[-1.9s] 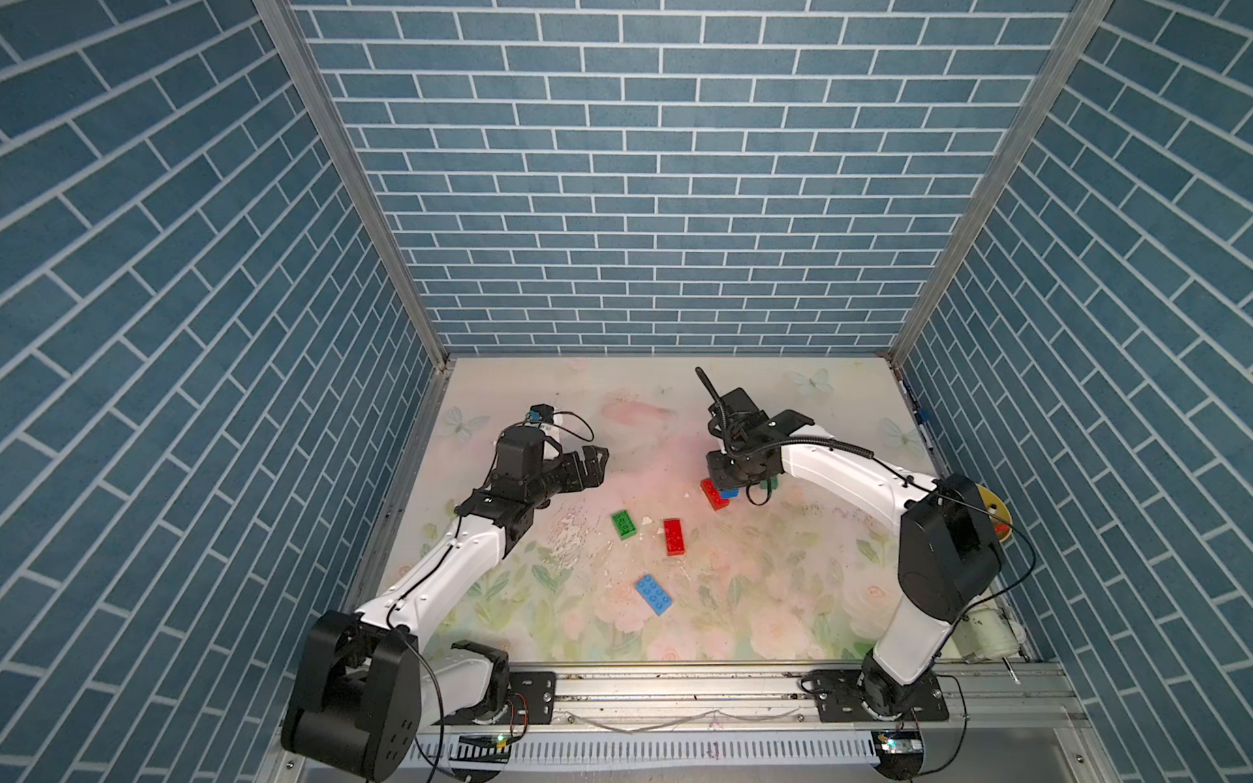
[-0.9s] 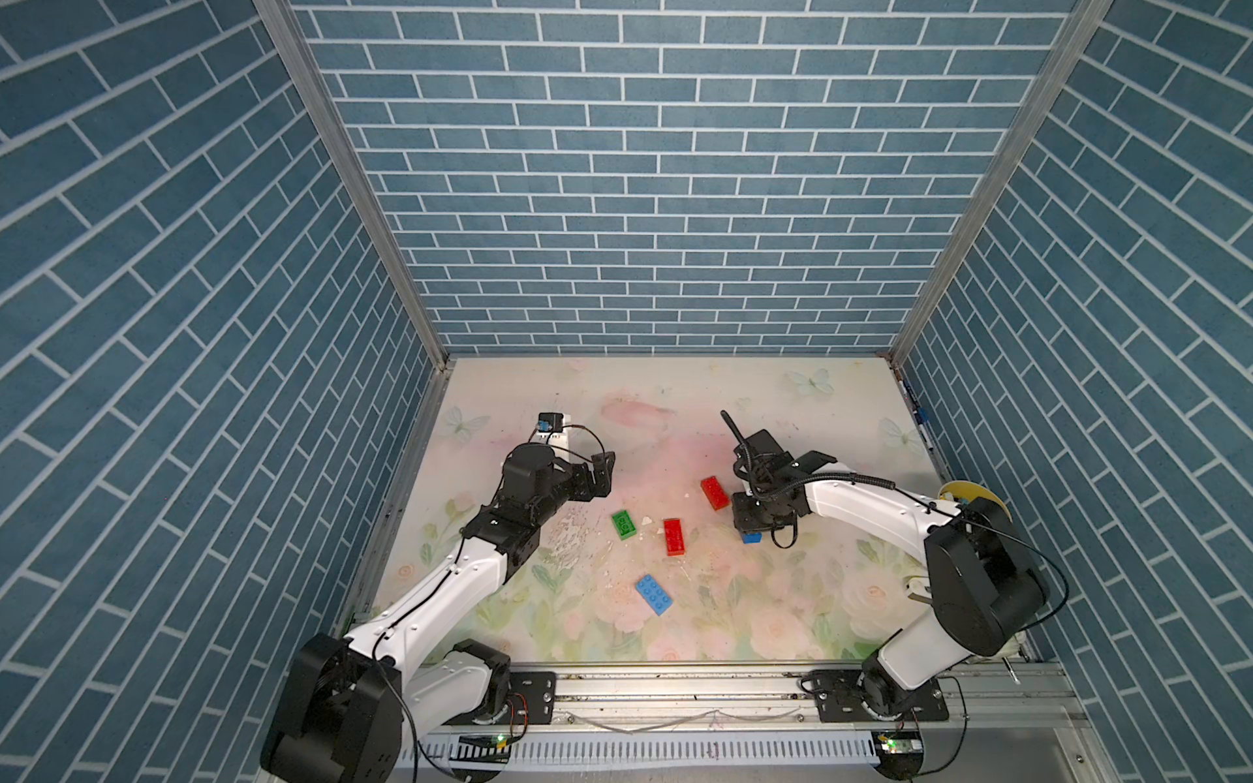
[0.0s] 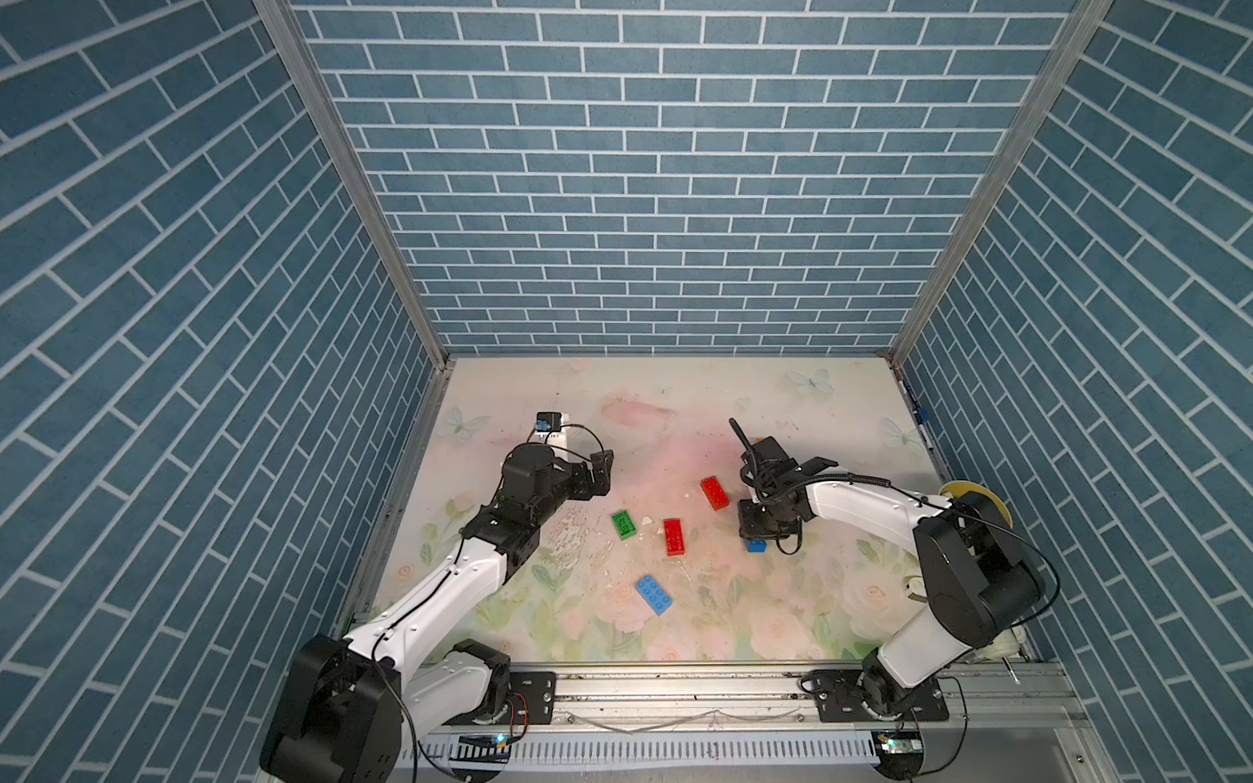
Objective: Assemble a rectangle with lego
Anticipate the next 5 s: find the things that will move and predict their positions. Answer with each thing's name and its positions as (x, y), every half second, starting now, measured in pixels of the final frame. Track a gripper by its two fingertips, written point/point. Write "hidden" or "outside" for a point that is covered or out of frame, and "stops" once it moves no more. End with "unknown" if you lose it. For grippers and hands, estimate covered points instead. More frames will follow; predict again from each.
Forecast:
bright green lego brick: (624, 525) (624, 525) (624, 525) (624, 525) hidden hidden hidden hidden (674, 419) (693, 434) (693, 433)
robot's left gripper: (567, 453)/(612, 454) (567, 454)/(612, 455) (567, 458)/(613, 459) (578, 470)/(625, 468) (621, 486)/(670, 489) (607, 520)/(654, 512) (609, 525)/(638, 516) (633, 494)/(648, 491) (676, 410)/(687, 414) (694, 424)/(701, 430) (697, 424)/(702, 431)
robot's right gripper: (742, 534)/(756, 534) (741, 530)/(762, 529) (732, 490)/(755, 489) (745, 484)/(770, 485) (767, 504)/(792, 508) (770, 502)/(794, 506) (766, 498)/(790, 503) (749, 482)/(771, 488) (711, 436)/(718, 439) (699, 427)/(703, 426) (710, 428)/(715, 425)

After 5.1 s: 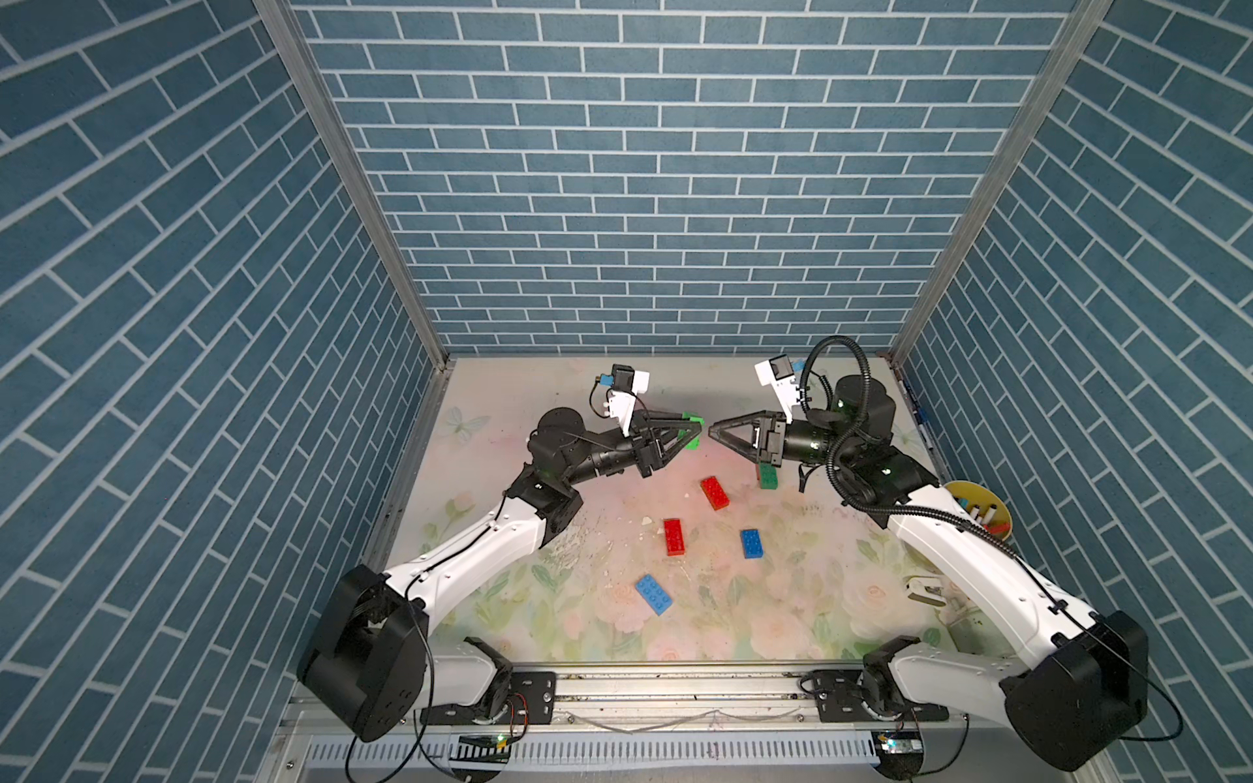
bright green lego brick: (693, 433) (695, 418) (697, 410) (698, 404) (699, 400) (700, 402) (682, 454) hidden hidden (683, 484) (683, 484)
robot's left gripper: (692, 420)/(699, 427) (693, 403)/(699, 409) (697, 401)/(701, 407) (699, 398)/(702, 404) (700, 393)/(704, 399) (678, 385)/(693, 400) (560, 394)/(610, 388) (544, 434)/(594, 428) (543, 437)/(593, 432) (548, 438)/(598, 433) (579, 448)/(627, 453)
robot's right gripper: (710, 431)/(714, 428) (705, 440)/(706, 433) (699, 424)/(700, 413) (695, 420)/(695, 409) (691, 418)/(692, 412) (695, 414)/(701, 411) (679, 473)/(691, 471) (679, 488)/(693, 485) (679, 493)/(693, 490) (681, 491)/(703, 485) (711, 490)/(735, 484)

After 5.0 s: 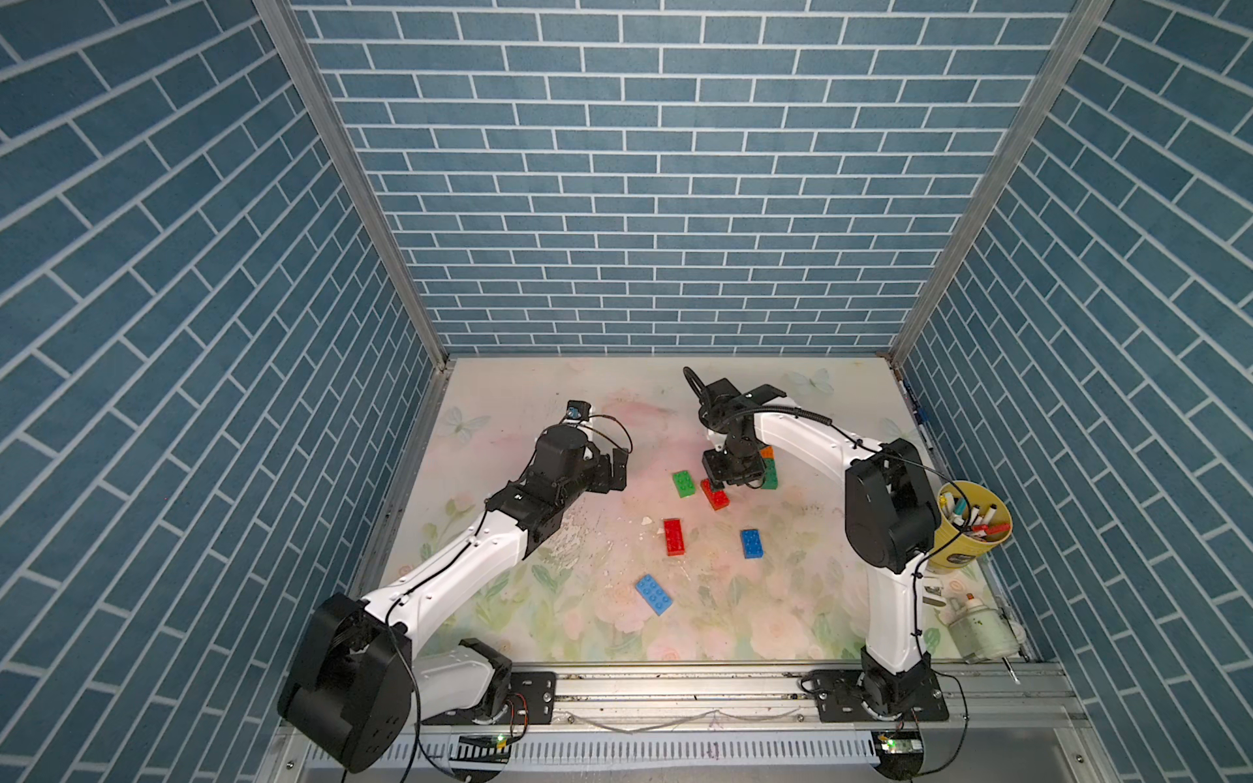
red lego brick: (715, 493) (717, 495) (728, 478) (726, 475) (717, 482) (711, 482) (713, 481) (714, 480) (715, 480) (717, 476) (709, 465)
robot's right gripper: (711, 490)/(735, 484) (705, 503)/(726, 498) (715, 486)/(730, 486) (723, 468)/(735, 477) (710, 478)/(719, 489) (697, 476)/(722, 495) (709, 488)/(738, 480) (706, 494)/(737, 474) (697, 481)/(724, 462) (700, 482)/(723, 467) (697, 465)/(724, 455)

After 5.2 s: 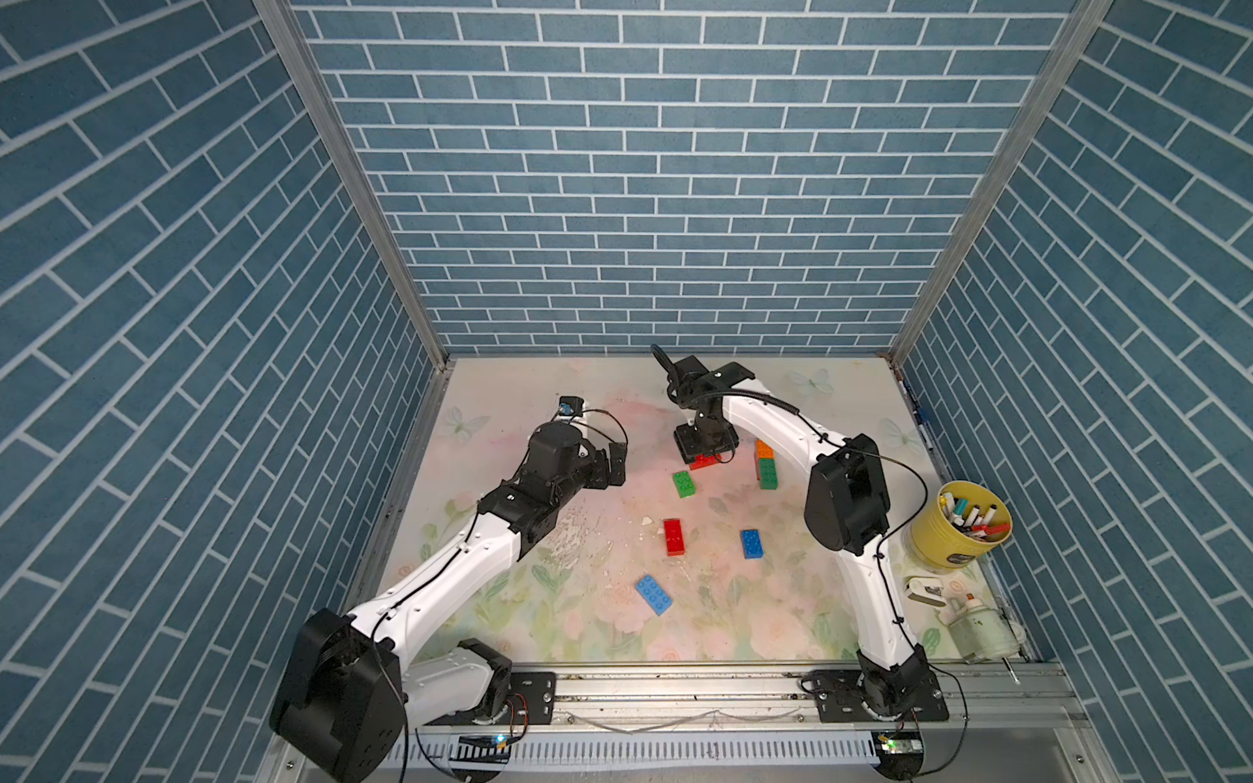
red lego brick: (705, 460) (692, 473) (686, 476) (684, 478) (685, 478) (685, 478) (684, 479) (683, 480) (683, 480) (685, 479) (693, 473)
robot's right gripper: (687, 460)/(715, 451) (675, 474)/(702, 466) (668, 476)/(695, 468) (666, 478)/(693, 469) (669, 481)/(696, 472) (668, 479)/(695, 472) (664, 481)/(692, 472) (663, 481)/(691, 473) (665, 483)/(692, 474) (668, 477)/(696, 472) (674, 472)/(705, 467)

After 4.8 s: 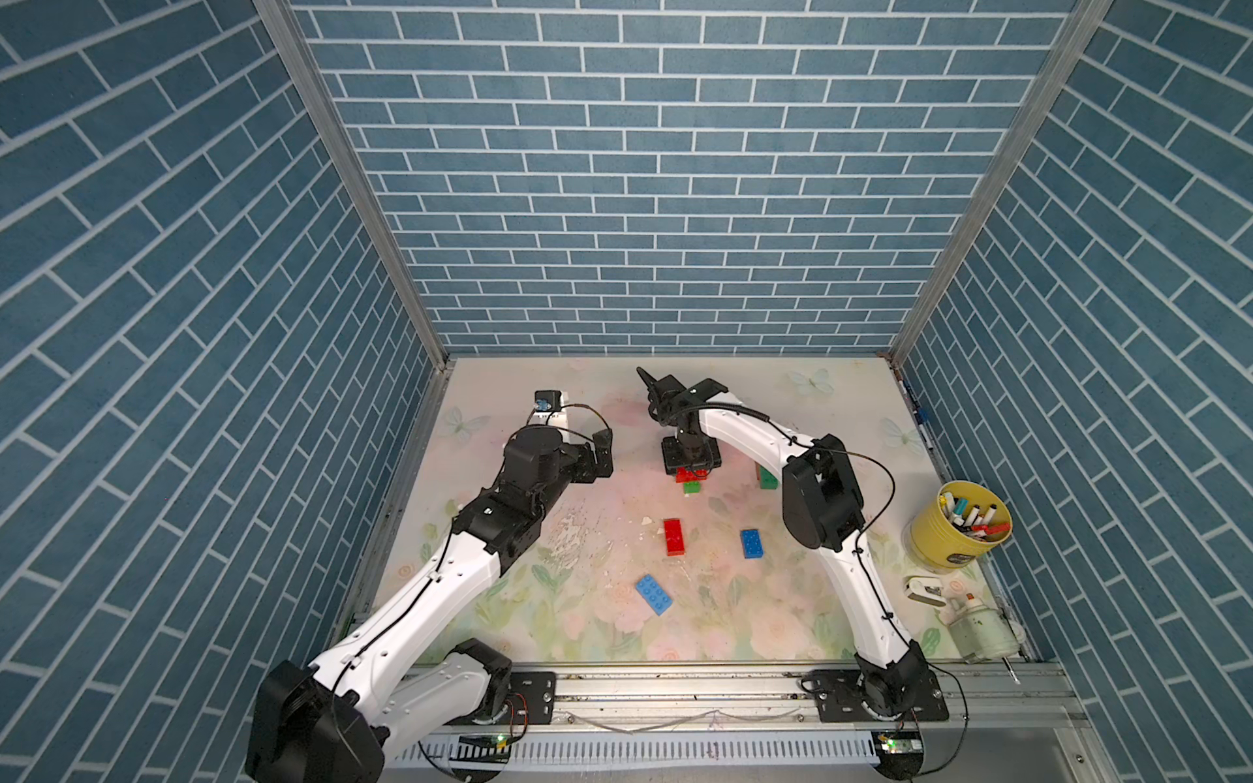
red lego brick: (673, 536) (673, 536) (673, 536) hidden hidden hidden (651, 450) (659, 456) (662, 459) (663, 460) (680, 455)
robot's left gripper: (560, 433)/(610, 432) (563, 436)/(613, 435) (632, 484)/(677, 491) (663, 524)/(695, 527) (668, 528)/(683, 530) (665, 441)/(680, 444) (659, 447)/(667, 449) (664, 447)/(670, 448) (666, 448)/(673, 450) (667, 449)/(673, 450) (642, 431)/(668, 438)
robot's right gripper: (674, 472)/(703, 468) (681, 466)/(719, 463) (742, 446)/(782, 450) (757, 477)/(797, 481) (759, 474)/(798, 479) (744, 454)/(776, 451) (684, 506)/(698, 468) (665, 496)/(676, 449) (657, 480)/(668, 432) (655, 480)/(662, 441) (665, 473)/(674, 435)

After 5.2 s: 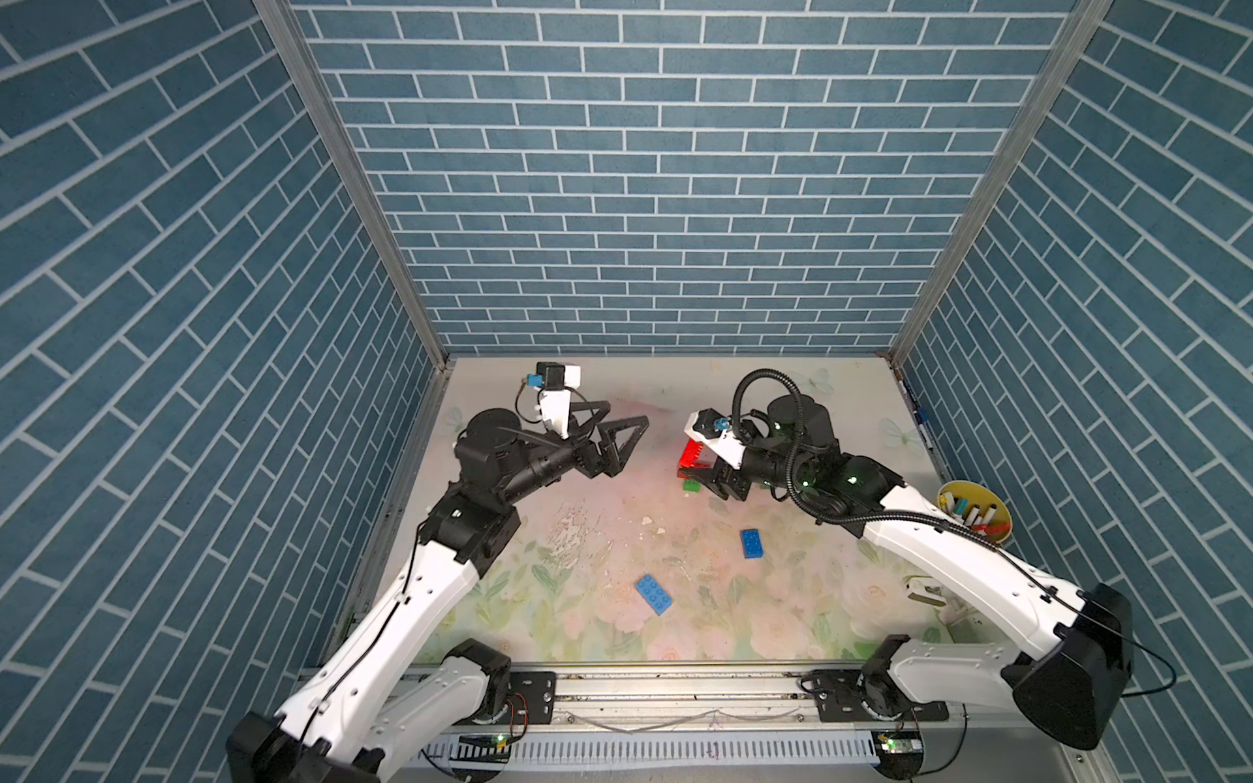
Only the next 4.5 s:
red lego brick: (691, 452) (730, 503) (721, 548) (717, 555) (717, 557) (714, 559) hidden hidden hidden (703, 494)
robot's left gripper: (610, 405)/(646, 421) (561, 441)/(610, 461) (558, 445)/(609, 466) stops
robot's right gripper: (682, 469)/(697, 435) (723, 520)/(751, 507) (701, 556)/(732, 545) (699, 561)/(730, 549) (697, 563)/(727, 551) (698, 567)/(728, 551) (697, 567)/(728, 550) (695, 563)/(722, 549) (690, 521)/(721, 510) (688, 490)/(718, 488)

